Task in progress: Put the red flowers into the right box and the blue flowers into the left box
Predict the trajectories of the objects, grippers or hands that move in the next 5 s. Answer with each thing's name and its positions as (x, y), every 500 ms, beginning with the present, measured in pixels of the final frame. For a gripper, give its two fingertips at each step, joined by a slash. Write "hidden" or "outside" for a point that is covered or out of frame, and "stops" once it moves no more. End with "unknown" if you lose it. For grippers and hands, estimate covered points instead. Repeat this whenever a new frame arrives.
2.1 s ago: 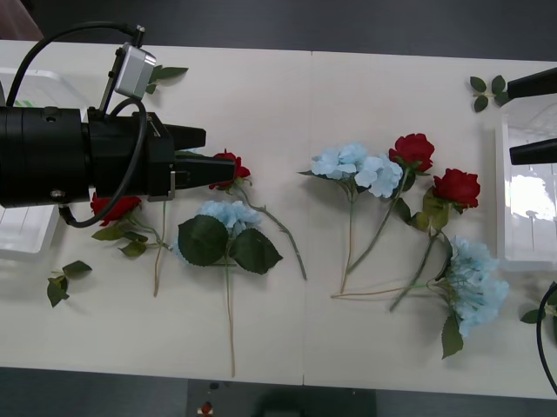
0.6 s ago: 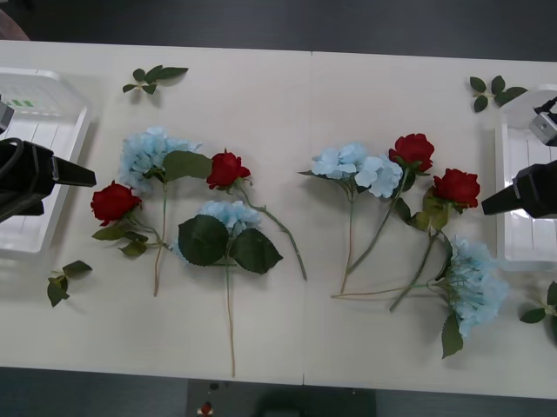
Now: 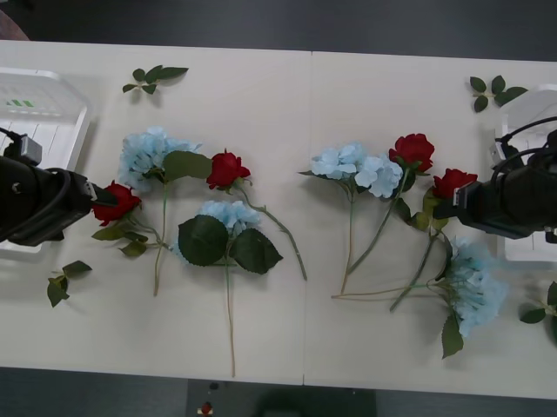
red rose: (135, 226) (135, 226) (135, 226) (135, 226) (135, 226) (135, 226) (132, 228) (131, 231) (82, 198) (101, 87) (180, 55)
red rose: (440, 221) (440, 221) (440, 222) (440, 223) (439, 226) (437, 230) (438, 234) (449, 191) (513, 148) (527, 139) (506, 143)
blue hydrangea: (452, 291) (452, 291) (452, 291) (452, 291) (452, 291) (452, 291) (452, 291) (458, 259) (485, 189) (515, 197) (504, 193)
left gripper: (117, 201)/(113, 198) (135, 213)/(132, 208) (136, 223)/(141, 212) (137, 233)/(149, 215) (139, 238)/(155, 218) (143, 240)/(160, 222) (138, 231)/(142, 227) (134, 228)/(138, 224) (84, 195)/(89, 193) (105, 102)/(105, 99) (183, 60)/(180, 58)
right gripper: (433, 213)/(435, 208) (429, 204)/(431, 200) (432, 212)/(433, 205) (436, 219)/(434, 209) (437, 225)/(434, 214) (436, 228)/(433, 218) (436, 227)/(435, 222) (446, 182)/(446, 177) (513, 140)/(513, 135) (534, 134)/(533, 128) (524, 127)/(524, 123)

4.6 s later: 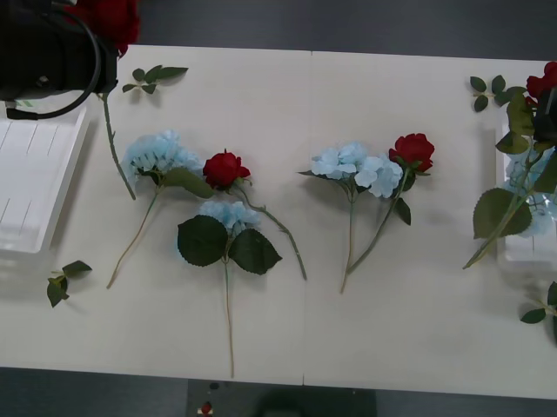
red rose: (104, 65) (199, 53) (294, 40) (371, 30) (377, 30) (383, 30) (383, 30) (384, 31) (411, 30) (487, 35) (541, 45)
red rose: (529, 137) (500, 145) (471, 152) (448, 158) stops
blue hydrangea: (520, 198) (500, 192) (480, 186) (464, 182) stops
left gripper: (110, 83)/(108, 80) (201, 54)/(198, 52) (292, 24)/(288, 24) (367, 0)/(361, 2) (372, 0)/(366, 2) (378, 0)/(372, 3) (378, 0)/(372, 3) (378, 0)/(372, 3) (391, 0)/(372, 3) (372, 0)/(350, 5) (293, 36)/(280, 41)
right gripper: (538, 133)/(537, 127) (520, 126)/(521, 122) (502, 119)/(505, 118) (482, 110)/(485, 111) (451, 92)/(454, 95) (419, 73)/(423, 79) (379, 86)/(384, 95) (377, 89)/(379, 92) (404, 86)/(407, 89) (445, 82)/(447, 85) outside

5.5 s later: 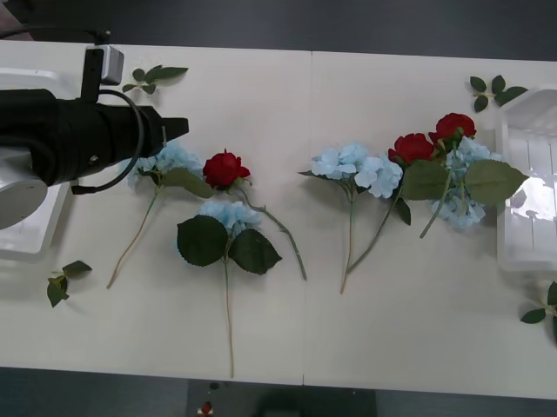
red rose: (448, 158) (448, 158) (448, 158) (448, 158) (448, 158) (448, 158) (448, 158) (448, 158) (450, 125) (451, 91) (452, 75)
blue hydrangea: (158, 182) (158, 182) (158, 182) (158, 182) (158, 182) (158, 182) (151, 169) (24, 61) (20, 87) (15, 113) (12, 129)
blue hydrangea: (464, 182) (464, 182) (464, 182) (464, 182) (464, 182) (464, 182) (464, 182) (464, 182) (471, 144) (479, 107) (493, 82)
left gripper: (188, 125)/(184, 127) (153, 167)/(150, 167) (149, 196)/(146, 194) (172, 207)/(160, 202) (168, 211)/(147, 203) (153, 204)/(149, 202) (142, 191)/(138, 189) (17, 100)/(12, 98) (15, 95)/(8, 92) (12, 90)/(3, 87) (44, 80)/(36, 78)
right gripper: outside outside outside (546, 179)/(510, 142) (523, 188)/(469, 150) (507, 207)/(451, 174) (494, 215)/(440, 182) (477, 212)/(451, 198) (481, 179)/(463, 169) (484, 146)/(475, 139) (499, 135)/(495, 131)

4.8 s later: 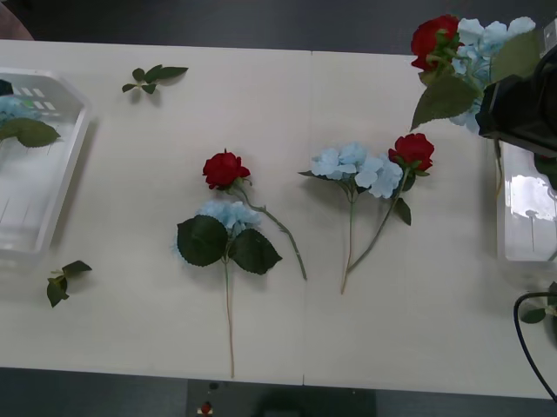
red rose: (452, 71) (453, 80) (393, 159) stops
blue hydrangea: (483, 84) (508, 78) (522, 80) (437, 48) (362, 14) (310, 1) (267, 0) (246, 0) stops
left gripper: (10, 87)/(0, 83) (93, 69)/(90, 70) (190, 91)/(186, 93) (211, 103)/(207, 105) (190, 113)/(176, 119) (168, 124)/(163, 132) (213, 92)/(208, 118) (263, 90)/(250, 123) (286, 103)/(272, 127) (296, 107)/(287, 121) (305, 110)/(301, 115)
right gripper: (486, 126)/(482, 122) (518, 149)/(513, 145) (541, 153)/(538, 149) (454, 101)/(456, 103) (371, 44)/(374, 50) (304, 7)/(308, 8) (250, 1)/(253, 3) (224, 0)/(227, 5) (221, 0)/(224, 3) stops

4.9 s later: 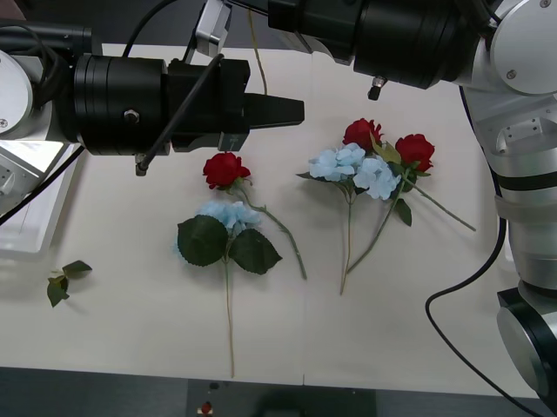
blue hydrangea: (248, 0) (249, 0) (253, 0) (224, 0) (119, 0) hidden hidden hidden (2, 202) (2, 202) hidden
left gripper: (304, 110)/(299, 116) (310, 110)/(305, 115) (309, 111)/(305, 116) (282, 101)/(280, 106) (179, 59)/(183, 66) outside outside outside outside outside (110, 172)/(106, 173)
right gripper: (222, 0)/(225, 0) (222, 0)/(225, 0) (218, 0)/(233, 3) (228, 1)/(254, 8) (304, 19)/(307, 26) (387, 91)/(388, 95) (408, 131)/(409, 132) (415, 163)/(414, 161) (421, 195)/(419, 190) (399, 176)/(391, 165) (392, 169)/(386, 151)

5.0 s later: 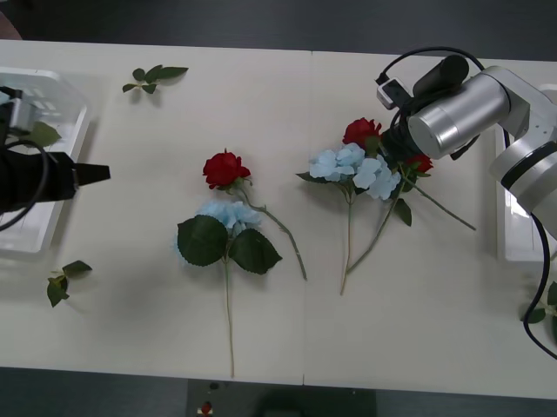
red rose: (393, 161) (393, 165) (379, 173) (376, 166) (395, 143) (450, 117) (411, 142) (399, 153) stops
red rose: (401, 185) (400, 188) (392, 199) (400, 200) (415, 181) (457, 162) (432, 185) stops
blue hydrangea: (226, 256) (226, 256) (226, 256) (226, 256) (226, 256) (226, 256) (226, 256) (226, 256) (228, 256) (231, 256) (134, 172)
left gripper: (110, 172)/(106, 173) (191, 237)/(187, 237) (226, 273)/(223, 270) (246, 288)/(223, 286) (254, 286)/(218, 281) (252, 301)/(215, 290) (248, 298)/(216, 288) (232, 295)/(226, 294) (228, 292)/(222, 290) (223, 288)/(218, 287) (137, 217)/(132, 216)
right gripper: (392, 169)/(386, 151) (384, 168)/(386, 156) (370, 169)/(371, 163) (368, 166)/(369, 161) (385, 141)/(384, 136) (436, 108)/(434, 102) (429, 102)/(426, 96) (418, 114)/(416, 108) (426, 149)/(424, 143) (434, 183)/(433, 178) (422, 187)/(419, 177)

